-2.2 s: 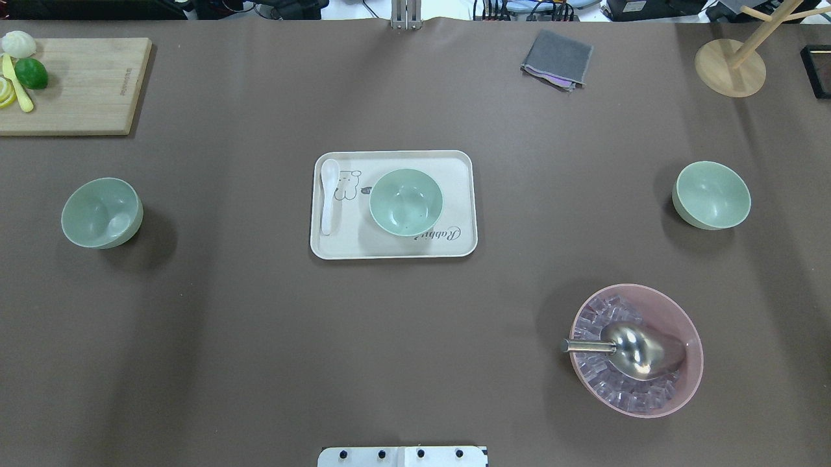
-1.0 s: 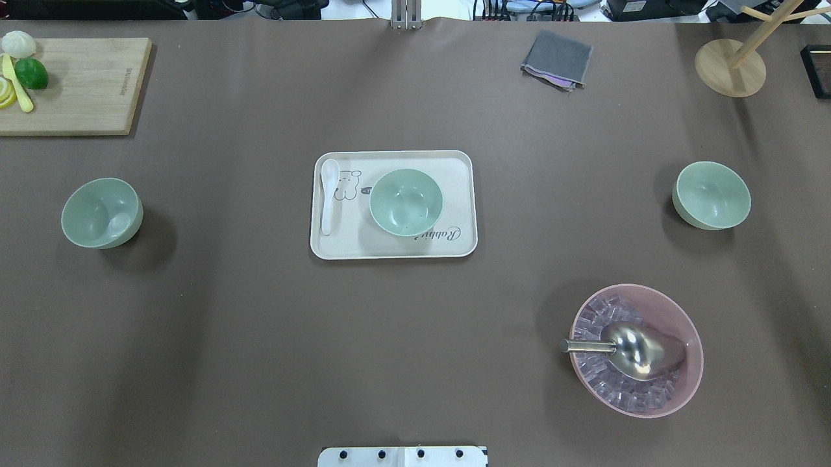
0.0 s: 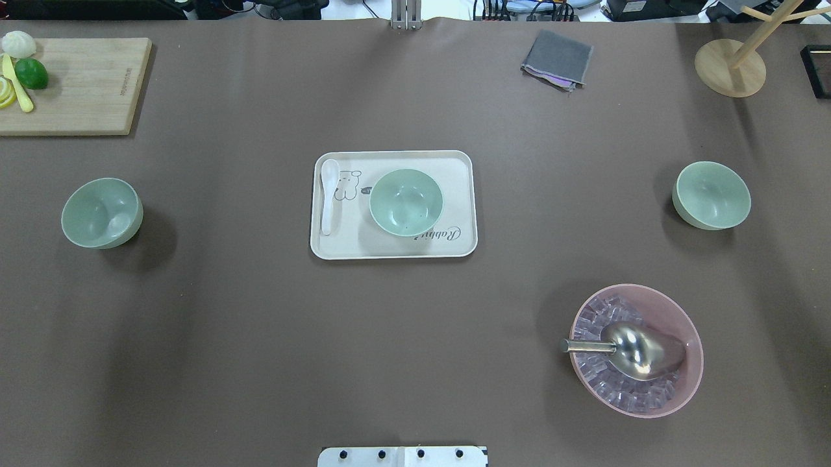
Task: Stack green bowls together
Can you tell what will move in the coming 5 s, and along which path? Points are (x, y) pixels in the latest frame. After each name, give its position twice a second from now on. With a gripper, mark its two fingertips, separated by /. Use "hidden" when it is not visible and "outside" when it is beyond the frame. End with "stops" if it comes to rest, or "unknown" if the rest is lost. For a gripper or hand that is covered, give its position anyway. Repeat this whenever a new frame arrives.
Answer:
green bowl: (101, 213) (101, 213) (101, 213) (101, 213) (101, 213) (101, 213) (101, 213) (102, 212) (109, 211) (158, 185) (219, 152)
robot's left gripper: outside outside outside (11, 173)/(60, 178) (51, 186)/(95, 193) (52, 198)/(85, 204) (57, 205)/(84, 210) (66, 207)/(80, 209) (76, 205)/(78, 205) (105, 180)/(107, 181) (179, 142)/(182, 142)
robot's right gripper: outside (808, 152)/outside (751, 160)/(801, 151) (741, 168)/(791, 159) (741, 171)/(792, 162) (741, 172)/(791, 163) (742, 174)/(792, 165) (742, 175)/(792, 166) (742, 175)/(792, 166) (743, 177)/(793, 167) (746, 181)/(796, 172)

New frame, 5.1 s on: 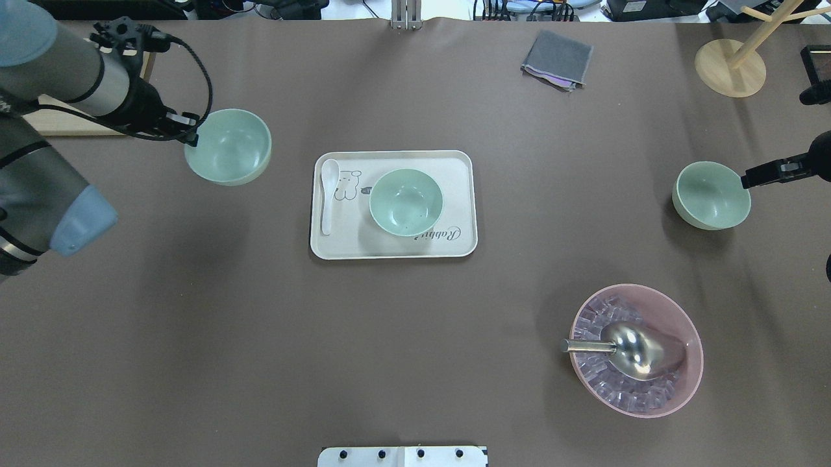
green bowl: (229, 147) (314, 159) (383, 189) (403, 186) (407, 186) (406, 191) (407, 197) stops
robot's left gripper: (192, 141)/(195, 141) (282, 161)/(284, 160) (345, 194)/(347, 194) (368, 192)/(370, 192) (370, 191)/(372, 191) (368, 194)/(370, 194) (370, 200)/(372, 200) stops

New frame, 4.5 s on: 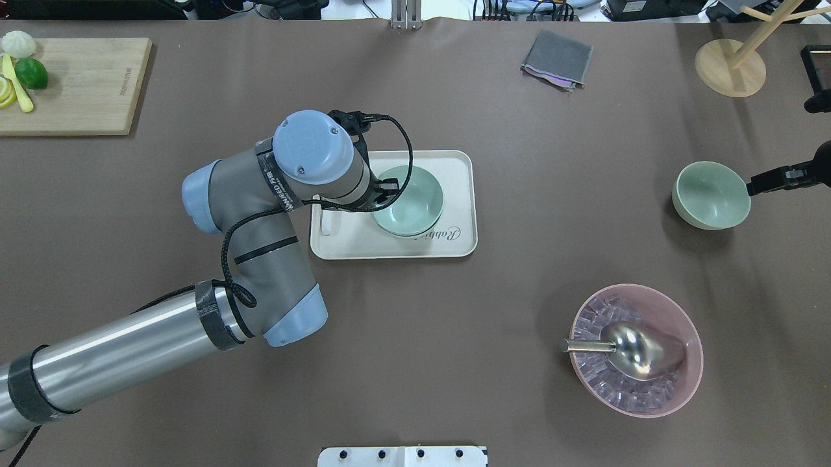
robot's left gripper: (370, 204)/(372, 204) (371, 205)/(373, 205) (372, 206)/(374, 205) (361, 205)/(390, 201) (326, 187)/(377, 178) (165, 146)/(219, 153) outside/(56, 174) outside/(31, 183) stops
robot's right gripper: (752, 189)/(802, 181) (752, 189)/(802, 181) (752, 189)/(802, 182) (751, 189)/(802, 181) (751, 189)/(801, 181) (758, 200)/(806, 190) (745, 190)/(792, 181) (744, 186)/(782, 183) (748, 189)/(779, 188) (737, 193)/(765, 192) (742, 198)/(764, 198)

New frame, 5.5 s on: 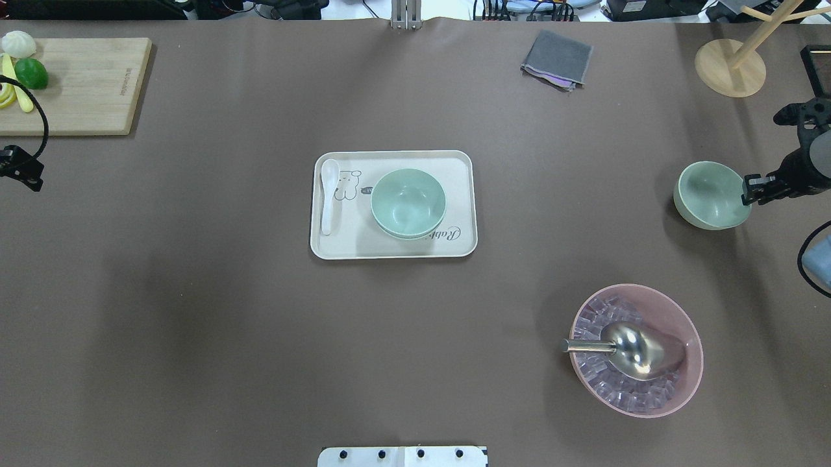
green bowl: (713, 196) (714, 196) (713, 196) (699, 190) (649, 164) (588, 144) (517, 149) (468, 166) (439, 185) (419, 190) (410, 192)
robot's left gripper: outside/(36, 186) outside/(37, 187) outside/(38, 187) outside/(39, 189) outside/(42, 194) outside/(21, 187) outside outside outside stops
robot's right gripper: (746, 199)/(757, 198) (742, 196)/(753, 195) (743, 195)/(753, 195) (742, 191)/(745, 191) (705, 164)/(707, 164) (616, 147)/(618, 147) (539, 159)/(541, 159) (492, 184)/(495, 185) (468, 202)/(470, 203) (454, 198)/(456, 199) (449, 202)/(452, 203)

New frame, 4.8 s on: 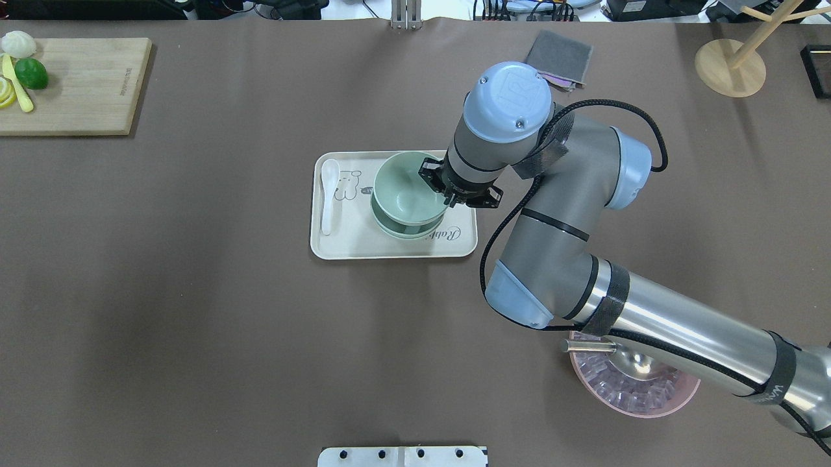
robot's right gripper: (450, 199)/(453, 200) (449, 204)/(451, 205) (448, 207)/(450, 208) (447, 211)/(449, 211) (446, 209)/(449, 209) (446, 208)/(448, 209) (436, 205)/(454, 210) (445, 178)/(493, 188) (596, 142)/(645, 139) (818, 142)/outside outside

